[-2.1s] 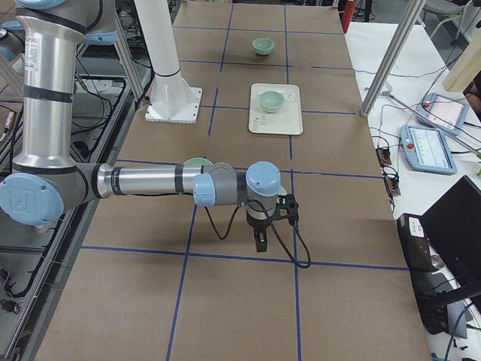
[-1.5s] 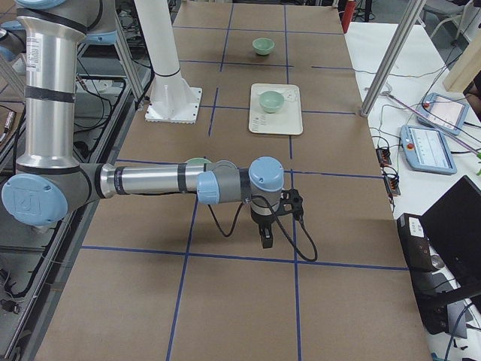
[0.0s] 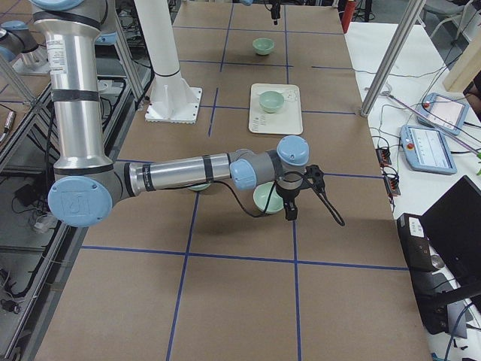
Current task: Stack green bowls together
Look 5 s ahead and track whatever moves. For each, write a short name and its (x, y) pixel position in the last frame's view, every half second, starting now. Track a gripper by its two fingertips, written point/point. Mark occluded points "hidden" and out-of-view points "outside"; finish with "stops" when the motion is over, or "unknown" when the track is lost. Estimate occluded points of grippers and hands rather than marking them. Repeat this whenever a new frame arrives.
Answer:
light green bowl: (263, 47) (263, 47) (266, 47) (272, 54) (280, 68) (284, 81) (278, 89) (272, 98) stops
robot's left gripper: (279, 19)/(277, 25) (271, 37)/(270, 41) (269, 41)/(269, 42) (276, 39)/(276, 39) (292, 49)/(292, 49) (281, 80)/(281, 80) (273, 88)/(273, 89) (272, 85)/(273, 88) (288, 49)/(286, 55) (293, 6)/(287, 13) outside
robot's right gripper: (283, 195)/(289, 217) (282, 195)/(288, 217) (282, 195)/(288, 217) (282, 195)/(288, 217) (282, 194)/(289, 216) (282, 194)/(289, 216) (282, 194)/(289, 216) (282, 194)/(288, 216) (282, 193)/(288, 215) (282, 190)/(288, 212) (283, 184)/(289, 205)

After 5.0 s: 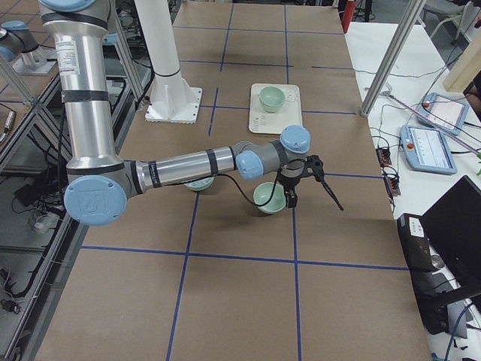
light green bowl: (270, 198) (271, 196) (273, 194) (282, 170) (290, 129) (283, 99) (274, 93) stops
robot's right gripper: (283, 184)/(288, 205) (280, 194)/(284, 214) (275, 209)/(276, 213) (284, 189)/(284, 190) (293, 135)/(293, 136) (287, 102)/(287, 102) (271, 100)/(271, 101) (269, 103)/(269, 103) (273, 103)/(273, 106) (285, 99)/(285, 112) (307, 130)/(313, 146)

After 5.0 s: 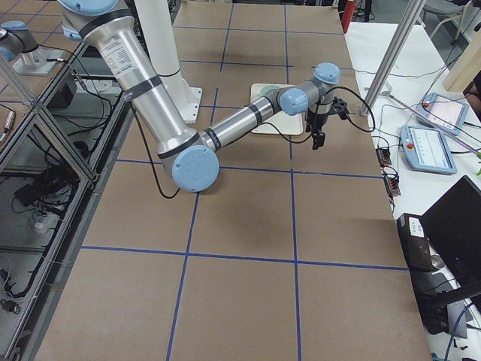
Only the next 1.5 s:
robot's right gripper: (308, 133)/(314, 150) (294, 192)/(301, 214) (268, 226)/(270, 252) (266, 230)/(267, 257)

